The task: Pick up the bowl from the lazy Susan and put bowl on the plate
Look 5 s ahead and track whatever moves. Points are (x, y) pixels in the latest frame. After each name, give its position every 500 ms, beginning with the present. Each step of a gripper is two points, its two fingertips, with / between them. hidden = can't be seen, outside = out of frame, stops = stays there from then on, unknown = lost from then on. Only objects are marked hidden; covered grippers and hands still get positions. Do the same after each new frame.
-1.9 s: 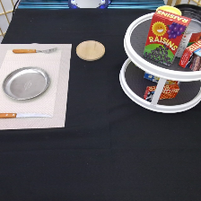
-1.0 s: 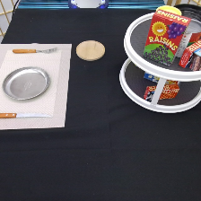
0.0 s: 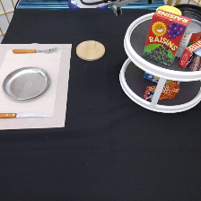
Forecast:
black bowl: (188, 19) (188, 19) (188, 19) (188, 19) (186, 19) (178, 18) (171, 18) (166, 19) (161, 20) (159, 20) (159, 20)
red raisins box: (166, 38) (166, 38) (166, 38) (166, 38) (168, 39) (180, 42) (190, 43) (194, 43) (199, 43) (199, 43) (199, 43)
green canister with yellow lid: (164, 27) (164, 27) (164, 27) (164, 27) (165, 28) (169, 32) (174, 34) (177, 35) (181, 36) stops
red and green can: (190, 39) (190, 39) (190, 39) (190, 39) (191, 39) (192, 36) (194, 33) (194, 32) (194, 30) stops
orange butter box: (162, 93) (162, 93) (162, 93) (162, 93) (164, 93) (174, 92) (182, 91) (186, 90) (190, 88) (192, 87) (192, 87)
blue food box: (162, 74) (162, 74) (162, 74) (162, 74) (162, 74) (164, 75) (165, 76) stops
yellow and blue can: hidden hidden hidden hidden hidden hidden (136, 70) (137, 73) (139, 76) stops
gripper: (121, 13)/(147, 4) (122, 23)/(145, 10) (120, 34)/(141, 22) (117, 37)/(137, 26) (117, 40)/(137, 29) (117, 47)/(138, 37) (118, 60)/(140, 50) (119, 57)/(143, 46) (121, 38)/(145, 23) (115, 35)/(137, 21) (112, 39)/(132, 26)

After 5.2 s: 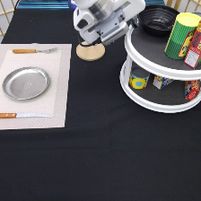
black bowl: (159, 20) (159, 20) (156, 23) (154, 25) (154, 26) (153, 26) (153, 27) stops
green canister with yellow lid: (182, 36) (183, 36) (188, 36) (191, 35) (193, 34) (195, 34) stops
red and green can: (194, 30) (194, 30) (192, 28) (190, 26) (188, 25) stops
orange butter box: (192, 87) (193, 87) (195, 82) (196, 78) (196, 75) (196, 73) stops
blue food box: (166, 76) (166, 76) (168, 76) (169, 76) stops
yellow and blue can: (139, 78) (140, 78) (145, 83) (150, 86) (153, 88) (156, 90) stops
gripper: (114, 41)/(134, 28) (114, 45)/(134, 33) (115, 51)/(134, 39) (117, 62)/(137, 49) (119, 62)/(140, 48) (119, 50)/(140, 35) (118, 36)/(139, 17) (118, 23)/(139, 1) (116, 27)/(138, 7) (113, 29)/(135, 12) (115, 32)/(136, 16)

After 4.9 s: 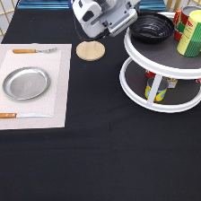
black bowl: (151, 27) (151, 27) (154, 27) (155, 25) (151, 21) (126, 19) (99, 23) (72, 26) (48, 31) (34, 41) (23, 53)
green canister with yellow lid: (195, 34) (195, 34) (198, 34) stops
orange butter box: (196, 73) (196, 73) (198, 73) (199, 74) stops
yellow and blue can: (156, 90) (156, 90) (158, 89) (160, 90) stops
gripper: (114, 32)/(134, 16) (120, 36)/(141, 20) (126, 39)/(141, 29) (133, 31)/(134, 30) (129, 26)/(129, 26) (102, 23)/(102, 23) (69, 27)/(69, 27) (44, 26)/(44, 26) (31, 26)/(31, 26) (23, 34)/(23, 34) (22, 43)/(22, 43)

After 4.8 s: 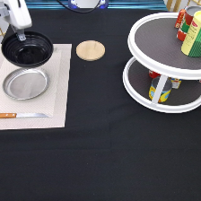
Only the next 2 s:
black bowl: (27, 50) (16, 57) (23, 70) (26, 75) (26, 76)
gripper: (22, 40)/(22, 40) (20, 46)/(20, 46) (25, 60)/(25, 60) (34, 66)/(34, 66) (32, 59)/(31, 62)

